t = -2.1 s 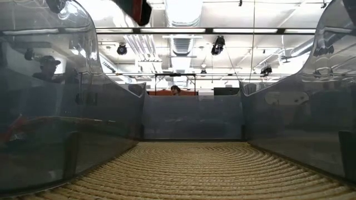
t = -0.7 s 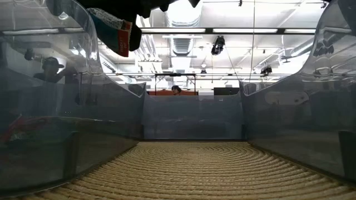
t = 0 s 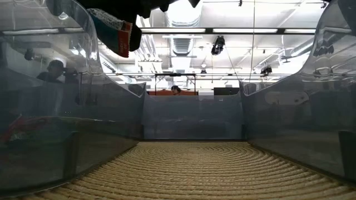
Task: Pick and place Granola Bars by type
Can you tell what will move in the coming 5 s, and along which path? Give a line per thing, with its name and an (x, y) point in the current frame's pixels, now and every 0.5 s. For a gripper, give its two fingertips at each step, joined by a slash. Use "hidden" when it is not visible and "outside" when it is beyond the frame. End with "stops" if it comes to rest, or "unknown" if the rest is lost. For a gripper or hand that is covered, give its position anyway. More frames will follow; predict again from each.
teal and red granola bar: (102, 28) (95, 40) (81, 39) (68, 44) (36, 122) (49, 131) stops
robot's left gripper: (99, 4)/(99, 4) (99, 4)/(99, 4) (99, 4)/(99, 4) (99, 4)/(99, 4) (99, 4)/(99, 4) (99, 4)/(99, 4) (99, 4)/(99, 4) (98, 3)/(98, 3) (99, 1)/(99, 1) outside outside
robot's right gripper: (76, 8)/(77, 11) (78, 3)/(80, 14) (77, 2)/(80, 16) outside/(81, 18) outside/(81, 20) outside/(80, 18) outside outside outside outside outside

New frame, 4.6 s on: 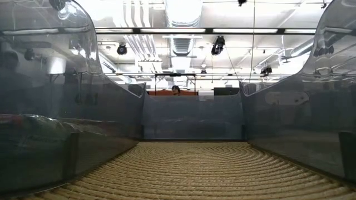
robot's left gripper: outside outside outside outside outside (124, 1)/outside (142, 26)/(141, 22) (154, 54)/(151, 51) (161, 74)/(156, 73) (164, 87)/(160, 86) (169, 86)/(173, 84)
robot's right gripper: outside outside outside outside outside outside outside outside (243, 1)/(243, 1) stops

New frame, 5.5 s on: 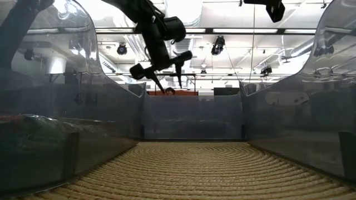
yellow and red granola bar: hidden hidden hidden hidden hidden hidden hidden hidden (190, 68) (178, 25) (167, 2)
robot's left gripper: (165, 93)/(179, 88) (165, 110)/(178, 104) (159, 119)/(172, 114) (165, 129)/(178, 123) (165, 130)/(174, 126) (167, 129)/(172, 127) (170, 127)/(172, 126) (182, 109)/(184, 108) (188, 75)/(190, 74) (180, 29)/(182, 26) outside

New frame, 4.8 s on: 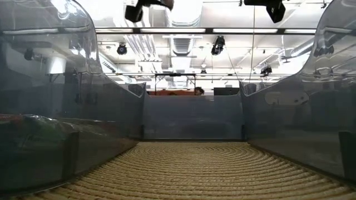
yellow and red granola bar: (167, 2) hidden hidden hidden hidden hidden hidden hidden hidden (86, 28) (77, 50)
robot's left gripper: (172, 6)/(173, 3) outside outside outside outside outside outside outside (98, 13)/(94, 6) (83, 50)/(78, 44) (87, 66)/(82, 61)
robot's right gripper: (244, 3)/(244, 3) (244, 3)/(244, 3) (244, 3)/(244, 3) (244, 3)/(244, 3) (238, 12)/(238, 12) (238, 13)/(238, 13) (238, 13)/(238, 13) (238, 13)/(238, 13) (240, 16)/(240, 16) (242, 20)/(242, 20) (242, 20)/(242, 20)

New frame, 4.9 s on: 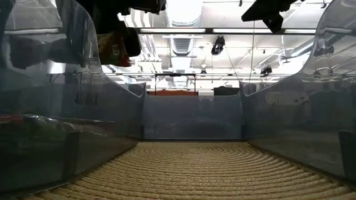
teal and red granola bar: (49, 131) (49, 131) (45, 131) (41, 131) stops
yellow and red granola bar: (77, 49) (79, 51) (82, 74) (85, 96) (86, 110) stops
robot's left gripper: (87, 66)/(82, 60) (89, 67)/(84, 62) (96, 71)/(91, 66) (98, 73)/(89, 65) (91, 75)/(81, 67) (101, 57)/(93, 49) (129, 29)/(127, 21) (126, 25)/(126, 20) (122, 15)/(123, 11) outside outside

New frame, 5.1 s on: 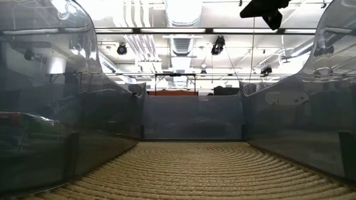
robot's left gripper: outside outside outside outside (106, 0)/(106, 0) (107, 2)/(107, 2) (108, 4)/(108, 4) stops
robot's right gripper: (240, 16)/(240, 16) (241, 18)/(242, 20) (251, 29)/(252, 34) (251, 54)/(250, 60) (262, 72)/(260, 77) (265, 93)/(263, 97) (260, 110)/(258, 112) (251, 124)/(250, 124) (248, 131)/(248, 130) (244, 128)/(243, 126) (242, 127)/(241, 124)

